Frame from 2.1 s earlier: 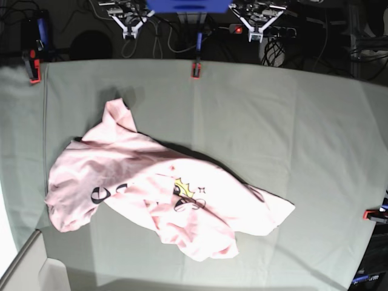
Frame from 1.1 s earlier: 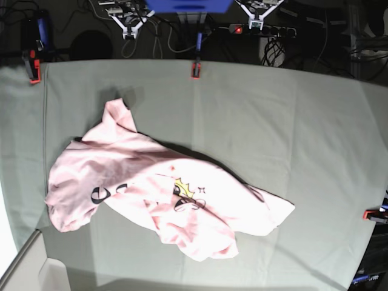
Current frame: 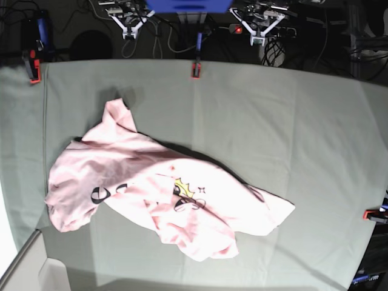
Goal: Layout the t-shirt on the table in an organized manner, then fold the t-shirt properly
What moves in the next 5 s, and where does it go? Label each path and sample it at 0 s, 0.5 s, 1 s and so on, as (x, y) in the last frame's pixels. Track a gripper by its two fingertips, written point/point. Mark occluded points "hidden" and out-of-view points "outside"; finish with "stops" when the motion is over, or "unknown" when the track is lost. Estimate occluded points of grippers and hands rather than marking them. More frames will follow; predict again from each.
robot's left gripper: (252, 17)/(252, 16) (253, 0)/(253, 0) outside (268, 6)/(268, 6) (291, 41)/(291, 41) (302, 94)/(302, 94) (306, 171)/(306, 171) (310, 198)/(298, 202) (305, 196)/(291, 202) (291, 195)/(269, 205) (286, 192)/(267, 201)
robot's right gripper: (138, 11)/(138, 11) outside outside (109, 7)/(108, 7) (98, 42)/(97, 42) (97, 82)/(95, 82) (96, 96)/(95, 96) (90, 100)/(87, 100) (109, 109)/(95, 108) (107, 108)/(93, 108) (106, 107)/(92, 107)

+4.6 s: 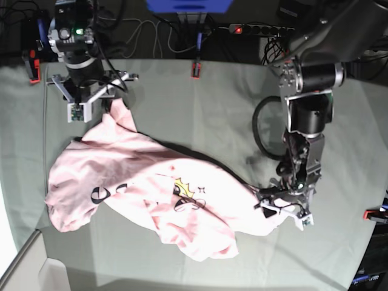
pink t-shirt: (161, 188) (161, 188) (162, 188) (162, 188) (162, 188) (162, 188) (162, 188) (163, 188) (167, 183) (173, 183) (179, 183)
robot's left gripper: (290, 197)/(268, 207) (285, 191)/(269, 198) (283, 193)/(283, 193) (339, 168)/(339, 168) (340, 168)/(329, 178) (310, 191)/(296, 201) (299, 196)/(283, 203) (289, 193)/(288, 193) (306, 196)/(306, 196) outside (383, 209)/(383, 209)
robot's right gripper: (107, 108)/(92, 108) (106, 108)/(92, 108) (107, 107)/(92, 107) (107, 109)/(93, 109) (116, 120)/(91, 119) (120, 117)/(98, 116) (120, 117)/(99, 116) (118, 115)/(102, 114) (99, 122)/(98, 122) (76, 142)/(74, 142) (50, 155)/(48, 154)

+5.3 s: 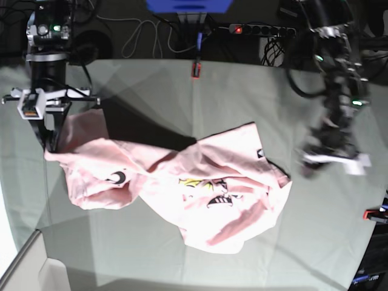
pink t-shirt: (181, 182) (181, 182) (175, 201) (169, 222) (165, 241) (181, 236) (197, 230) (201, 223) (195, 215) stops
robot's left gripper: (314, 163)/(303, 173) (259, 136)/(241, 147) (256, 145)/(255, 145) (318, 259)/(317, 259) outside outside outside (343, 279)/(327, 289) (329, 218)/(307, 232) (290, 129)/(269, 142) (267, 144)/(262, 147)
robot's right gripper: (52, 151)/(50, 151) (54, 150)/(52, 149) (53, 153)/(52, 153) (46, 184)/(44, 184) (1, 274)/outside outside outside outside (97, 273)/(75, 274) (87, 223)/(65, 224) (74, 191)/(52, 189)

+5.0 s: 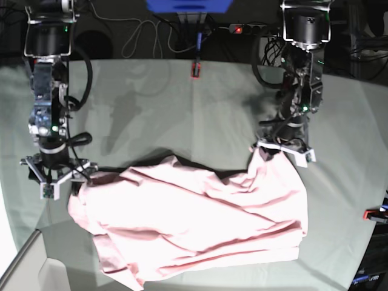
pink t-shirt: (195, 215) (189, 215) (208, 213) (223, 211) (220, 207) stops
robot's left gripper: (271, 144)/(262, 149) (305, 190)/(304, 190) outside (379, 189)/(379, 190) (377, 180)/(377, 181) (377, 180)/(377, 180) (377, 179)/(376, 179) (380, 183)/(380, 184) (384, 188)/(383, 189) (383, 187)/(382, 188) (382, 183)/(381, 184)
robot's right gripper: (74, 193)/(52, 190) (101, 167)/(80, 168) (122, 162)/(101, 164) (142, 160)/(121, 166) (113, 157)/(94, 157) (119, 164)/(100, 164) (108, 165)/(104, 165) (87, 205)/(87, 205) (94, 176)/(91, 176) (114, 156)/(97, 156) (109, 162)/(107, 162)

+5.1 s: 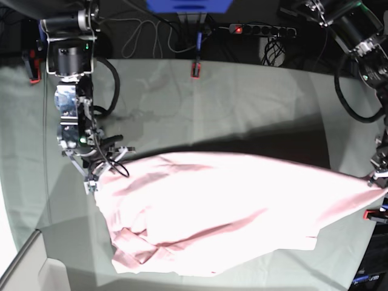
pink t-shirt: (220, 207) (227, 207) (239, 204) (240, 199) (240, 199) (239, 199) (239, 199) (239, 199) (237, 195) (236, 191) (235, 189)
robot's left gripper: (382, 182)/(381, 183) outside/(387, 180) outside/(387, 183) outside outside outside outside outside outside outside outside
robot's right gripper: (108, 163)/(106, 163) (94, 185)/(91, 185) (138, 219)/(135, 220) (148, 232)/(140, 234) (146, 182)/(123, 192) (139, 158)/(116, 163) (162, 153)/(140, 159) (151, 148)/(150, 148) (119, 155)/(118, 155) (87, 141)/(86, 141) (138, 125)/(113, 134)

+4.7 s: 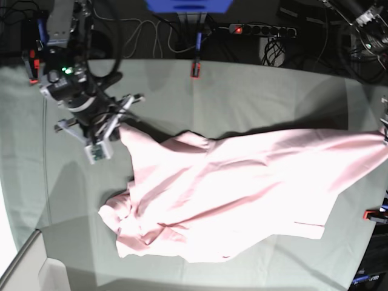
pink t-shirt: (235, 189) (235, 189) (235, 189) (233, 184) (224, 182) (204, 220) (182, 269) (171, 283) (179, 242) (187, 204) (186, 188)
robot's left gripper: outside outside outside outside outside (345, 220)/(344, 220) outside outside (335, 218)/(334, 218) (342, 154)/(342, 154) (344, 141)/(343, 141)
robot's right gripper: (115, 135)/(113, 135) (140, 131)/(115, 140) (134, 125)/(113, 132) (128, 107)/(126, 108) (71, 118)/(69, 118) (42, 204)/(40, 204) outside outside (58, 191)/(56, 192) (47, 125)/(46, 126) (21, 90)/(20, 90)

